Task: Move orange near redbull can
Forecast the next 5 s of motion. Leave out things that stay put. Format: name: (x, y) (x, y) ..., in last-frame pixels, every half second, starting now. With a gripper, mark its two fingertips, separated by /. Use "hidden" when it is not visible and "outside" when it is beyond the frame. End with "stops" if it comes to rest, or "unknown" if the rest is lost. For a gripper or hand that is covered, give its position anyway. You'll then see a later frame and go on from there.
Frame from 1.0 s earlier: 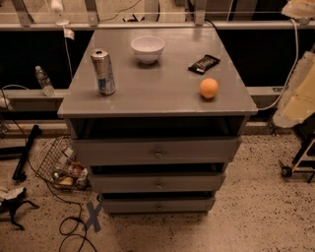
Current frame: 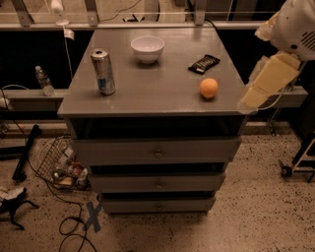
orange: (209, 88) (209, 88) (209, 88) (209, 88) (209, 88) (209, 88) (209, 88) (208, 86) (207, 80) (201, 71) (187, 73)
robot gripper: (243, 109)/(246, 90) (229, 103)/(233, 84) (222, 99)/(226, 81) (217, 99)/(221, 81) (212, 99)/(216, 80) (208, 99)/(211, 81) (205, 98)/(208, 82) (202, 95)/(205, 81) (201, 87)/(203, 78) (196, 80)/(198, 70) (184, 82)/(186, 72)

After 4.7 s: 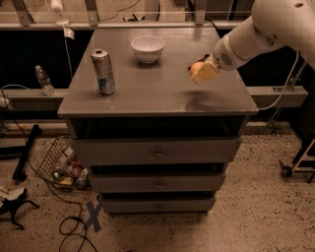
orange: (199, 71) (181, 74) (160, 78) (143, 81) (136, 84) (131, 86) (129, 85) (128, 85) stops
robot gripper: (195, 80)/(197, 70) (178, 83)/(180, 73) (159, 87)/(160, 76) (143, 91)/(143, 80) (136, 93)/(136, 83) (131, 95)/(131, 84) (128, 93)/(128, 83) (128, 94)/(128, 83) (127, 95)/(127, 82) (127, 100)/(126, 79) (127, 104)/(126, 77)

